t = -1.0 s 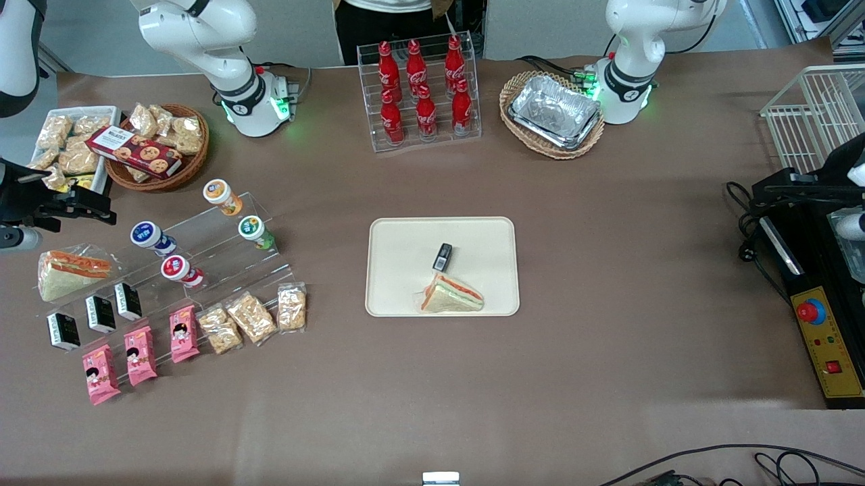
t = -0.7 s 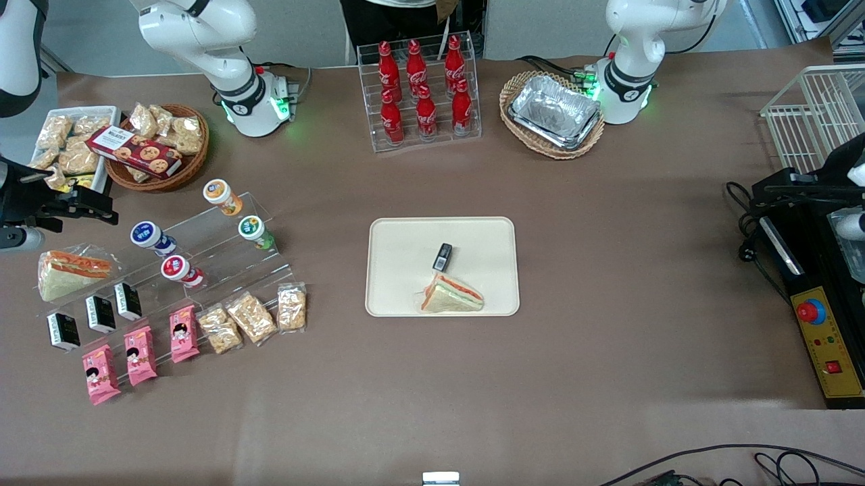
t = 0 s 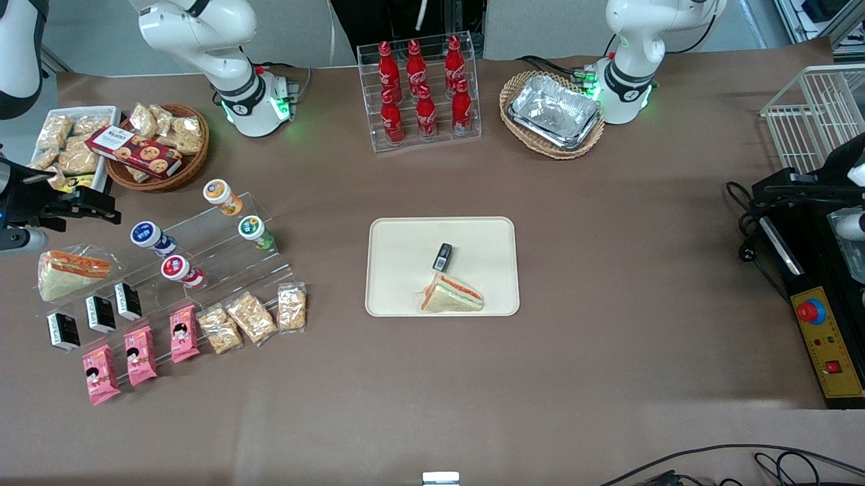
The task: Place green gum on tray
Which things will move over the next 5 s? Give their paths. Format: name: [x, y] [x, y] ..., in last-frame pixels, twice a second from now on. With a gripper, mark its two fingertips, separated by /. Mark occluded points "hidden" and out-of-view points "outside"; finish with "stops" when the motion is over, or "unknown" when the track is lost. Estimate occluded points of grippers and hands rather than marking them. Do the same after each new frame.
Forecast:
green gum bottle: [257, 232] [257, 232] [257, 232] [257, 232] [257, 232] [257, 232] [257, 232] [252, 235] [200, 224] [208, 198] [280, 196]
gripper: [69, 226]/[119, 219] [105, 212]/[151, 205] [170, 196]/[214, 192] [197, 211]/[239, 206] [215, 232]/[254, 224] [233, 236]/[270, 229] [239, 235]/[271, 228] [238, 234]/[261, 228] [178, 225]/[204, 216] [167, 194]/[195, 183] [264, 179]/[292, 173]

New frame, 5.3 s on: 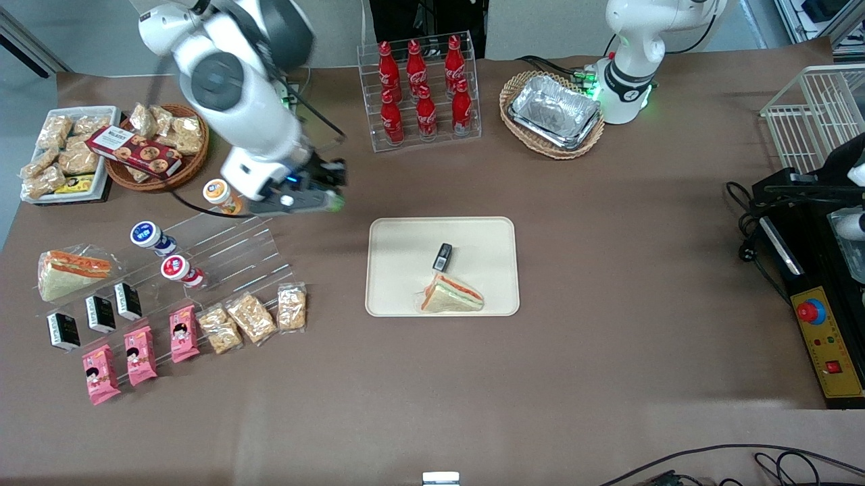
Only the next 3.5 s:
green gum bottle: [330, 200] hidden hidden hidden [395, 239] stops
gripper: [310, 192]/[337, 189] [381, 214]/[405, 214] [378, 227]/[399, 227] [380, 233]/[401, 233] [376, 236]/[403, 237] [342, 245]/[379, 247] [251, 242]/[295, 240] [166, 253]/[212, 245]

